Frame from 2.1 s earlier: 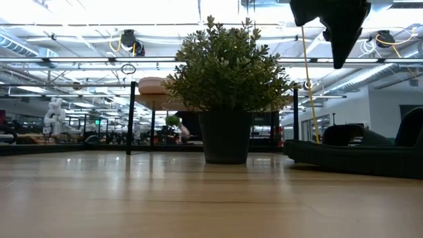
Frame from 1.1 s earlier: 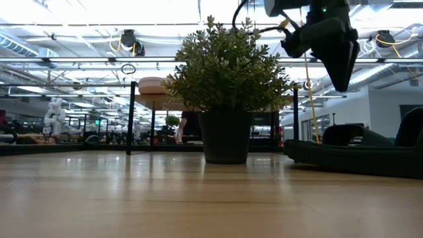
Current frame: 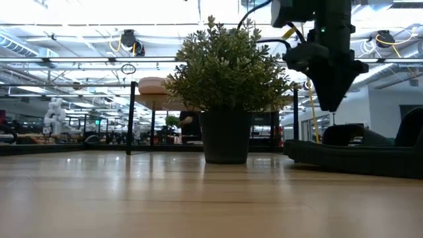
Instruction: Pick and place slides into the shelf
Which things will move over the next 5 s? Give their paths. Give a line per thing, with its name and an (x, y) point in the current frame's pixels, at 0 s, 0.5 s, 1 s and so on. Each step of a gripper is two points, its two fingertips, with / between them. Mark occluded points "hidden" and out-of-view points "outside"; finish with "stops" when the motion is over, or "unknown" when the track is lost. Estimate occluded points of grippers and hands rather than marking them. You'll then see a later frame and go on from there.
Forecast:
robot's left gripper: outside/(186, 0) (185, 2)/(185, 3) (184, 6)/(184, 7) (184, 6)/(185, 7) (184, 6)/(185, 7) (184, 6)/(185, 7) (184, 6)/(185, 7) (184, 6)/(185, 8) (183, 10)/(183, 11) stops
robot's right gripper: (327, 110)/(333, 110) (334, 112)/(342, 113) (342, 115)/(350, 116) (353, 115)/(361, 116) (348, 116)/(355, 117) (350, 125)/(358, 125) (352, 129)/(360, 129) (350, 129)/(356, 129) (344, 119)/(349, 120) (366, 91)/(372, 93) (367, 97)/(372, 98)

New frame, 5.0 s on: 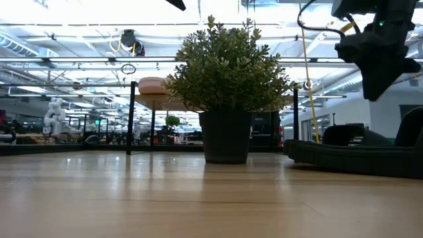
black slide sandal: (339, 143) (339, 143) (339, 143) (335, 143) (328, 143) (325, 143) (321, 144) (327, 140) (341, 134) (354, 107) (348, 74)
robot's left gripper: (183, 9)/(184, 11) (182, 10)/(184, 10) (182, 10)/(184, 10) (182, 10)/(184, 10) (182, 10)/(184, 10) (182, 10)/(184, 10) (182, 10)/(184, 10) (182, 10)/(184, 11) (182, 9)/(184, 11) (184, 8)/(185, 9) outside
robot's right gripper: (367, 97)/(372, 98) (379, 117)/(390, 121) (364, 112)/(375, 118) (366, 131)/(379, 139) (353, 127)/(364, 138) (345, 120)/(355, 132) (347, 132)/(355, 143) (349, 142)/(350, 143) (358, 112)/(358, 112) (367, 77)/(367, 77) (353, 43)/(353, 43)

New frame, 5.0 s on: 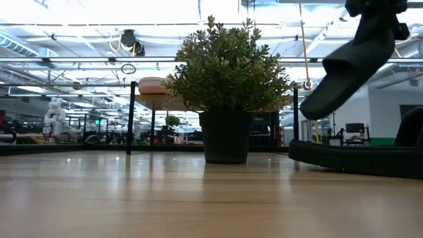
black slide sandal: (348, 74) (330, 42) (312, 11) (277, 1) (269, 2) (241, 1) (243, 2) (223, 1) (209, 1) (213, 1) (222, 3)
robot's right gripper: (353, 43)/(353, 43) (355, 7)/(355, 7) outside outside outside outside outside outside outside outside outside

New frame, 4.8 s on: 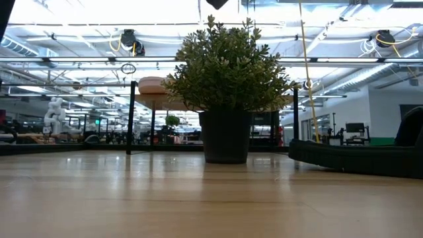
black slide sandal: (217, 2) (228, 4) (233, 5) (234, 6) (234, 6) (236, 5) (240, 4) (249, 6) (253, 6) (250, 20) (244, 43)
robot's left gripper: outside (219, 1)/(219, 1) (221, 3)/(221, 3) (224, 3)/(224, 3) (225, 2)/(225, 2) outside outside outside outside outside outside/(172, 5)
robot's right gripper: outside outside outside outside outside outside outside outside outside (262, 9)/(262, 9) (255, 38)/(255, 38)

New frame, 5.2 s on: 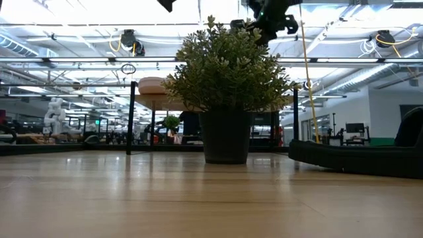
robot's left gripper: (164, 5)/(170, 12) (158, 19)/(164, 25) (157, 22)/(163, 28) (157, 22)/(163, 28) (158, 24)/(164, 29) stops
robot's right gripper: (254, 46)/(254, 46) (267, 64)/(267, 64) (270, 79)/(270, 79) (274, 82)/(274, 82) (273, 83)/(273, 83) (276, 86)/(276, 86) (277, 88)/(277, 88) (275, 89)/(277, 88) (274, 88)/(276, 87) (274, 88)/(276, 88) (273, 87)/(280, 84)

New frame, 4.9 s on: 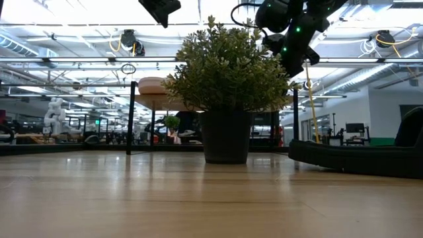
robot's left gripper: (160, 23)/(166, 28) (160, 24)/(167, 29) (161, 24)/(167, 28) (163, 22)/(169, 27) (163, 22)/(170, 26) (163, 22)/(170, 26) (163, 22)/(170, 26) (163, 22)/(170, 26) (191, 9)/(192, 9) outside outside
robot's right gripper: (273, 86)/(279, 84) (274, 87)/(281, 84) (277, 80)/(285, 78) (274, 82)/(280, 80) (279, 85)/(285, 82) (278, 85)/(285, 82) (275, 83)/(282, 80) (278, 60)/(285, 60) (276, 0)/(278, 6) outside outside

